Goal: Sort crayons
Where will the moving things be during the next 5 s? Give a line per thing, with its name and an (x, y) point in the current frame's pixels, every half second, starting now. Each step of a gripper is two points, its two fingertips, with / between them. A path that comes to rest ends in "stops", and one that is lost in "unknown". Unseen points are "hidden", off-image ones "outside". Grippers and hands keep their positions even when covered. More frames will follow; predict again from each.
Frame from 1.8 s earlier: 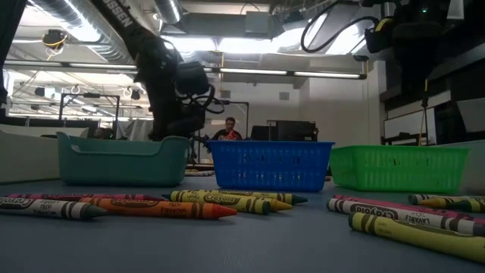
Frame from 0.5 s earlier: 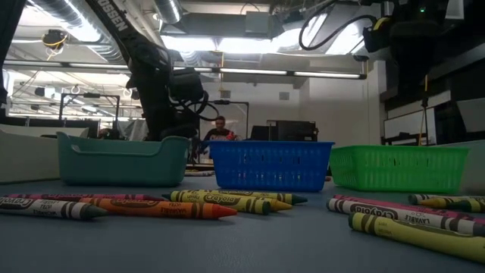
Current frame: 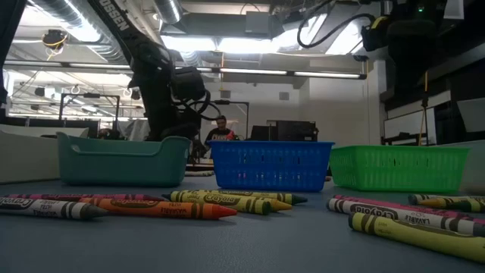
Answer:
robot's left gripper: (180, 173)/(180, 173) (191, 144)/(191, 144) (157, 116)/(157, 116) (139, 106)/(139, 106) (139, 106)/(137, 103) (198, 117)/(201, 116) (179, 156)/(182, 156) (177, 172)/(180, 172) (175, 177)/(177, 177) (176, 177)/(176, 177) (202, 160)/(202, 160)
robot's right gripper: (397, 96)/(399, 99) (379, 93)/(382, 95) (351, 83)/(353, 85) (363, 105)/(364, 105) (352, 102)/(354, 103) (345, 99)/(348, 100) stops

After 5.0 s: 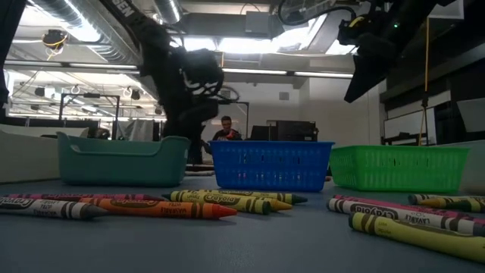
white crayon: hidden (247, 124) (184, 125) (143, 124) hidden hidden hidden hidden hidden hidden hidden
robot's left gripper: (202, 160)/(202, 160) (222, 124)/(222, 124) (153, 116)/(153, 115) (111, 112)/(110, 111) (120, 112)/(118, 113) (126, 113)/(124, 114) (127, 113)/(125, 114) (127, 113)/(125, 114) (127, 113)/(125, 114) (127, 113)/(125, 114) (162, 115)/(160, 115)
robot's right gripper: (346, 99)/(348, 100) (346, 99)/(348, 100) (336, 93)/(339, 94) (313, 82)/(314, 82) (301, 122)/(303, 120) (301, 160)/(303, 160) (303, 170)/(305, 169) (302, 170)/(304, 170) (303, 176)/(305, 175) stops

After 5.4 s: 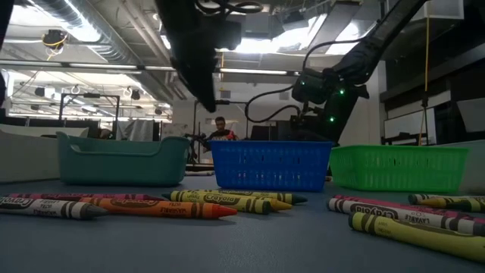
yellow-green crayon: hidden hidden hidden hidden hidden hidden hidden hidden (322, 136) (350, 130) hidden
robot's left gripper: (213, 112)/(215, 111) (219, 116)/(222, 116) stops
robot's right gripper: (305, 174)/(305, 174) (305, 159)/(305, 159) (303, 159)/(304, 159) (301, 164)/(303, 163) (309, 176)/(310, 174) (309, 179)/(310, 177) (310, 178)/(310, 178) (312, 167)/(312, 167) (329, 133)/(329, 133) (372, 118)/(371, 118) (387, 112)/(385, 113)

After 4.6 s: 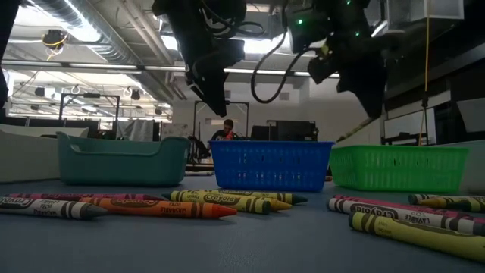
robot's left gripper: (221, 115)/(224, 115) (223, 115)/(225, 115) (246, 103)/(249, 103) (259, 95)/(263, 93) (282, 103)/(285, 102) (288, 137)/(291, 136) (266, 165)/(267, 164) (256, 175)/(257, 175) (254, 176)/(254, 177) (248, 178)/(249, 179) (241, 181)/(241, 181)
robot's right gripper: (376, 116)/(376, 116) (387, 111)/(384, 113) (403, 108)/(396, 111) (398, 94)/(391, 98) (395, 117)/(388, 120) (385, 115)/(378, 118) (384, 114)/(377, 117) stops

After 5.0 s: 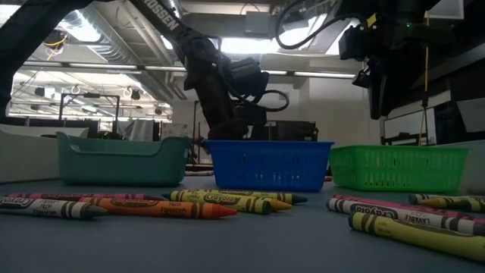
pink crayon: hidden hidden hidden hidden hidden hidden (269, 138) (275, 129) (271, 168) (270, 178) (270, 178)
robot's left gripper: (241, 181)/(241, 181) (244, 179)/(244, 180) (247, 178)/(247, 179) (247, 179)/(247, 179) (247, 178)/(247, 178) (252, 165)/(252, 165) (259, 134)/(259, 134) (262, 126)/(262, 125) (263, 130)/(261, 128) (269, 129)/(268, 126) (276, 116)/(276, 112)
robot's right gripper: (381, 113)/(374, 117) (381, 113)/(374, 117) (381, 113)/(374, 117) (381, 113)/(374, 117) (381, 113)/(374, 117) (381, 113)/(374, 117) (380, 113)/(373, 116) (380, 113)/(373, 116) (379, 113)/(373, 116) (372, 112)/(364, 114) (344, 111)/(339, 111)

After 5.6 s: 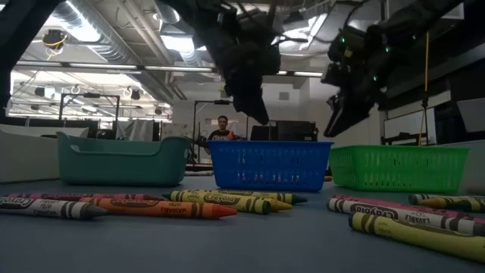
orange crayon: (324, 179) (324, 179) (324, 179) hidden hidden hidden hidden (350, 121) (390, 110) (447, 119) hidden
green plastic basket: (399, 168) (399, 168) (392, 166) (388, 163) stops
robot's left gripper: (266, 124)/(266, 121) (263, 126)/(264, 124) (262, 127)/(262, 125) (262, 127)/(262, 125) (262, 127)/(263, 125) (242, 138)/(243, 137) (231, 140)/(232, 139) (220, 142)/(221, 141) stops
robot's right gripper: (328, 136)/(325, 135) (325, 149)/(322, 148) (327, 179)/(323, 177) (328, 183)/(324, 181) (330, 184)/(329, 184) (332, 179)/(330, 178) (329, 145)/(328, 145) (355, 116)/(355, 117) (405, 99)/(402, 101) outside outside

